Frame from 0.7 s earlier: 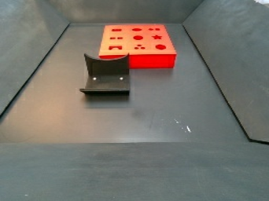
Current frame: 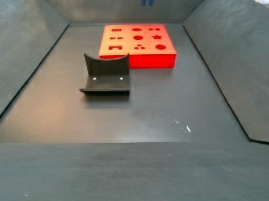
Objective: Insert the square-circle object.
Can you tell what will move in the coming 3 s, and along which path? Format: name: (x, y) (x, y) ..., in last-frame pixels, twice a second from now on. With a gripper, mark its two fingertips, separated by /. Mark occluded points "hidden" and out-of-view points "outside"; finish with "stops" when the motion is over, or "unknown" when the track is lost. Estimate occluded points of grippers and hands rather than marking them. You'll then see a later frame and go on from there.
blue two-pronged peg: (147, 1) (149, 4) (152, 9) (155, 14) (158, 17) (157, 23) (156, 29)
robot gripper: outside outside outside (149, 9)/(163, 8) (151, 12)/(165, 11) (150, 18)/(164, 17) (150, 23)/(163, 23)

